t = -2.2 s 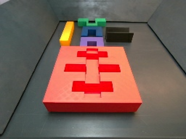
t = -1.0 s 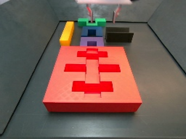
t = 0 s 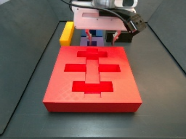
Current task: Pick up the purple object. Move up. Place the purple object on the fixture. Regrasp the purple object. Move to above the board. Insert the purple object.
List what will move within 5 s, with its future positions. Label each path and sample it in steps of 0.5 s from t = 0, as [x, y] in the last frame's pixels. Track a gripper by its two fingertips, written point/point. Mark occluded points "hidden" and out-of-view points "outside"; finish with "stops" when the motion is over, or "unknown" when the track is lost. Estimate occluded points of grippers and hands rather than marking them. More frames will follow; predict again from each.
purple U-shaped block: [92, 45] [92, 45] [92, 45] [93, 45] [93, 44] [93, 44] [94, 41] [95, 34] [104, 25] [117, 14] [124, 7]
gripper: [112, 44]/[91, 43] [113, 48]/[93, 48] [112, 51]/[92, 50] [106, 51]/[97, 51] [106, 51]/[97, 51] [105, 50]/[96, 50] [107, 47]/[98, 47] [107, 40]/[98, 40] [118, 27]/[108, 28] [133, 11]/[122, 12] [142, 0]/[131, 1]

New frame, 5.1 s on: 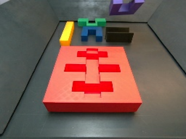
purple U-shaped block: [126, 6] [125, 11] [124, 17] [122, 21] [121, 25] [121, 27] [121, 29] stops
gripper: outside [143, 5]/[132, 5] [139, 13]/[129, 14] [137, 18]/[127, 19] [135, 22]/[126, 22] [134, 25]/[125, 26] [135, 25]/[126, 26] [135, 25]/[126, 25] [134, 26]/[126, 27] [140, 23]/[121, 24] [141, 13]/[122, 14]

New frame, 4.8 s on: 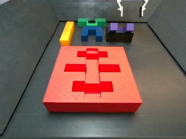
gripper: [141, 15]/[122, 17] [140, 13]/[122, 14] [142, 13]/[123, 14] [144, 12]/[124, 14] [149, 11]/[128, 13] [152, 13]/[130, 15] [150, 15]/[128, 16] [146, 19]/[125, 21] [143, 22]/[123, 24] [142, 25]/[123, 27] [140, 28]/[121, 29]

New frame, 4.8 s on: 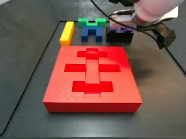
purple U-shaped block: [120, 30] [121, 30] [121, 30] [121, 30] [124, 21] hidden hidden hidden hidden [72, 0] [73, 6]
gripper: [141, 26]/[122, 28] [134, 28]/[126, 29] [134, 28]/[125, 29] [134, 28]/[125, 29] [137, 23]/[128, 23] outside outside outside outside outside outside

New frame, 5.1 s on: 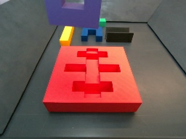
purple U-shaped block: [73, 8] [75, 12] [86, 16] [86, 20] [88, 27] [90, 35] [93, 43] [101, 47] [109, 59] [98, 69] [93, 71]
gripper: outside outside outside outside [123, 20]/[99, 22] [118, 20]/[94, 22] [125, 25]/[101, 27] [132, 33]/[110, 35] [136, 48]/[116, 51] [124, 58]/[105, 60] [119, 61]/[101, 63]

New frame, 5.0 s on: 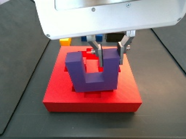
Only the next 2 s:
purple U-shaped block: [93, 71] [92, 71] [89, 75] [90, 79] [93, 83]
gripper: [119, 61]/[101, 63] [117, 62]/[99, 64] [114, 65]/[96, 67] [114, 71]/[97, 71] [116, 77]/[100, 78]

